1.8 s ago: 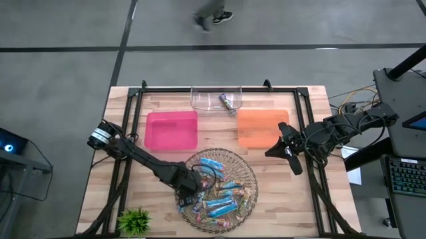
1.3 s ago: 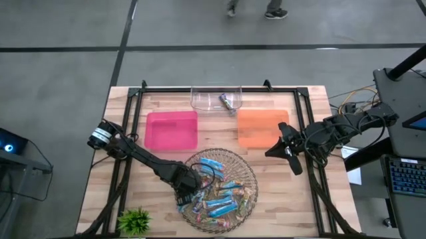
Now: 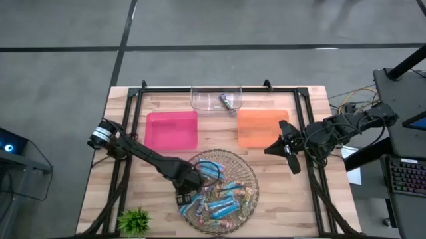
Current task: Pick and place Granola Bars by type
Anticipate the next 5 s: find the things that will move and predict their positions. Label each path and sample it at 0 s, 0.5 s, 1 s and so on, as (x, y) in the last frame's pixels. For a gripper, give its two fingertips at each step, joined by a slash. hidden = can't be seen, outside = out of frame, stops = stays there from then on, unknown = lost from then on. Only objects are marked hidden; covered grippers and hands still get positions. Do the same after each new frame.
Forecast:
pink and silver granola bar: (208, 190) (210, 184) (212, 152) hidden hidden hidden (156, 131) (156, 132) stops
robot's left gripper: (185, 188)/(185, 191) (188, 181)/(188, 184) (191, 151)/(192, 154) (176, 120)/(178, 122) (161, 127)/(164, 127) (159, 133)/(161, 133) (155, 136)/(158, 136) (153, 137)/(158, 136) (154, 137)/(160, 137) (160, 135)/(161, 135) (173, 132)/(173, 132)

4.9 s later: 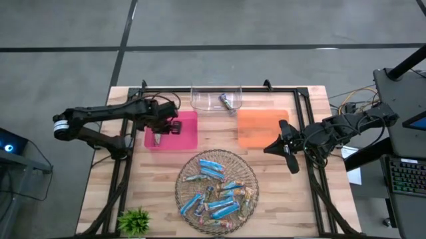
robot's left gripper: (169, 132)/(169, 132) (184, 132)/(184, 132) (191, 142)/(191, 142) (193, 152)/(193, 152) (193, 153)/(193, 153) (193, 153)/(193, 153) (192, 153)/(192, 153) (192, 153)/(192, 153) stops
robot's right gripper: (264, 151)/(264, 151) (264, 151)/(264, 151) (264, 151)/(264, 151) (253, 164)/(253, 164) (250, 178)/(250, 178) (251, 187)/(251, 187) (247, 189)/(247, 189) (246, 190)/(244, 184) (240, 188)/(239, 179) (237, 188)/(236, 180) (235, 187)/(234, 178)

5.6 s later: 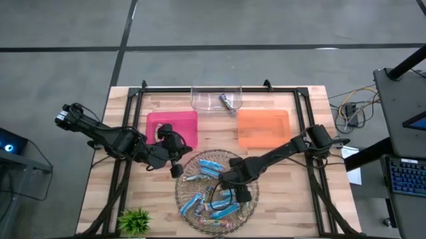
blue and tan granola bar: (230, 186) (230, 186) (231, 182) (239, 167) (245, 142) (252, 120) (268, 118) (278, 123) (279, 125) (278, 126) (274, 132)
robot's right gripper: (236, 188)/(235, 180) (235, 185)/(235, 181) (236, 182)/(236, 181) (239, 169)/(239, 168) (244, 147)/(244, 146) (257, 126)/(258, 126) (271, 124)/(272, 124) (279, 131)/(280, 131) (277, 128)/(278, 128) stops

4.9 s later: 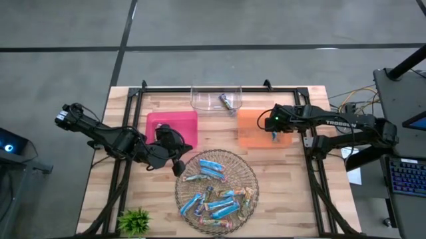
robot's left gripper: (192, 147)/(192, 147) (192, 147)/(192, 147) (192, 145)/(192, 145) (192, 145)/(192, 145) (192, 145)/(192, 145) (194, 145)/(196, 150) (194, 151)/(196, 161) (197, 163)/(198, 174) (198, 168)/(198, 178) (196, 173)/(197, 183) (193, 173)/(194, 183)
robot's right gripper: (275, 128)/(279, 128) (269, 126)/(271, 126) (256, 129)/(256, 129) (249, 146)/(249, 146) (253, 162)/(253, 162) (250, 165)/(250, 165) stops

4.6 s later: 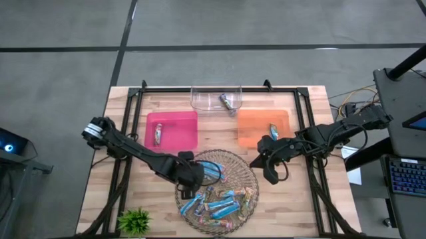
green and tan granola bar: (196, 178) hidden hidden hidden hidden hidden hidden hidden (203, 177) (209, 172) (219, 160)
robot's left gripper: (196, 173)/(196, 183) (193, 173)/(194, 183) (193, 174)/(193, 184) (193, 173)/(194, 183) (192, 173)/(193, 183) (191, 177)/(191, 182) (191, 180)/(192, 181) (192, 181)/(192, 182) (194, 179)/(195, 180) (205, 171)/(205, 172) (214, 163)/(214, 165)
robot's right gripper: (250, 166)/(250, 166) (251, 166)/(251, 166) (252, 166)/(252, 166) (252, 166)/(252, 166) (252, 166)/(252, 166) (252, 166)/(252, 166) (252, 166)/(252, 166) (252, 166)/(252, 166) (252, 166)/(252, 166) (251, 164)/(251, 164) (255, 156)/(255, 156)

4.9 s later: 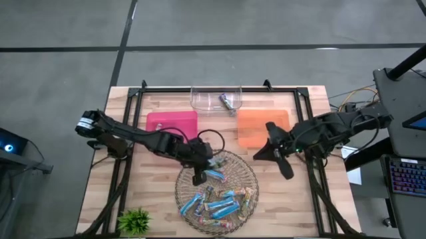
green and tan granola bar: (216, 164) (229, 142) (238, 119) (248, 111) (251, 113) (249, 115) (247, 117) (245, 120) (246, 123) (247, 129) (251, 134)
robot's left gripper: (212, 166)/(212, 167) (224, 147)/(225, 148) (234, 124)/(235, 125) (246, 122)/(247, 123) (251, 123)/(252, 123) (250, 124)/(251, 124) (248, 123)/(249, 123) (244, 125)/(245, 125) (246, 127)/(248, 126) (247, 133)/(250, 133) (246, 132)/(249, 131)
robot's right gripper: (254, 158)/(254, 158) (257, 153)/(257, 153) (256, 150)/(256, 150) (256, 150)/(256, 150) (255, 147)/(255, 147) stops

